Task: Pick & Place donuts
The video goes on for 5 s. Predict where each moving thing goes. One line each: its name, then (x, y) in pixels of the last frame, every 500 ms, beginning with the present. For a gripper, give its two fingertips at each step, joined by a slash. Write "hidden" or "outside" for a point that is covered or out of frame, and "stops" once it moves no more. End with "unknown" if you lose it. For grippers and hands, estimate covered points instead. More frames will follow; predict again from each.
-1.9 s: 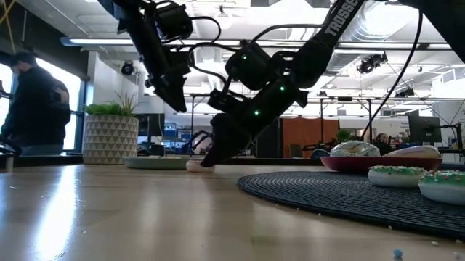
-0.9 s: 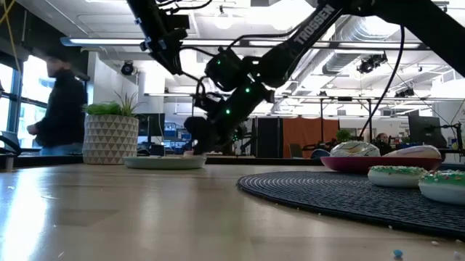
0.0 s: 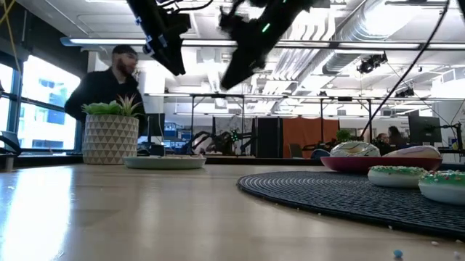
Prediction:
green sprinkled donut: (397, 176) (397, 176) (397, 176) (400, 177) (403, 178) (395, 173) (325, 161) (239, 148) (171, 139) (171, 147) (171, 155)
robot's left gripper: (178, 74)/(183, 73) (180, 74)/(185, 72) (180, 74)/(185, 72) (180, 74)/(185, 72) (180, 74)/(186, 72) (180, 74)/(186, 72) (167, 54)/(173, 54) (163, 46)/(169, 46) (161, 48)/(167, 48) stops
robot's right gripper: (219, 88)/(222, 89) (323, 68)/(310, 81) (380, 155)/(365, 157) (403, 176)/(383, 179) (402, 164)/(381, 170) (399, 178)/(386, 182) (251, 105)/(251, 106) (191, 110)/(191, 110) (171, 142)/(171, 142) (174, 149)/(180, 148) (178, 110)/(184, 110)

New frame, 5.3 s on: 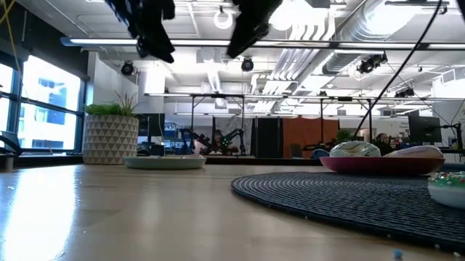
green sprinkled donut: (455, 190) (455, 190) (455, 190) (455, 190) (456, 191) (362, 145) (209, 91) (166, 122) (157, 149) (157, 159) (157, 159)
robot's left gripper: (173, 61)/(173, 52) (207, 56)/(202, 37) (213, 67)/(211, 51) (213, 68)/(211, 53) (213, 68)/(212, 53) (199, 54)/(197, 40) (169, 7)/(173, 2) (137, 23)/(143, 22) (137, 23)/(143, 22) (137, 23)/(143, 22) (105, 9)/(112, 5)
robot's right gripper: (225, 58)/(228, 59) (323, 35)/(317, 45) outside/(439, 111) outside/(437, 141) outside (405, 126)/(401, 129) (205, 55)/(205, 56) (164, 121)/(164, 121) (162, 140)/(163, 140) (158, 135)/(166, 135) (218, 16)/(221, 20)

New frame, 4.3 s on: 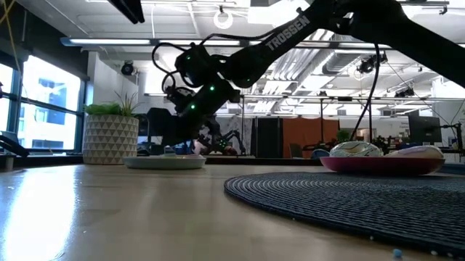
robot's left gripper: (137, 23)/(143, 22) (123, 16)/(129, 16) outside (104, 3)/outside outside (122, 27)/(114, 13) (125, 52)/(118, 40) (123, 68)/(116, 58) (122, 74)/(115, 65) stops
robot's right gripper: (161, 144)/(167, 143) (178, 71)/(184, 74) outside outside outside (390, 9)/(377, 17) (382, 16)/(372, 24) stops

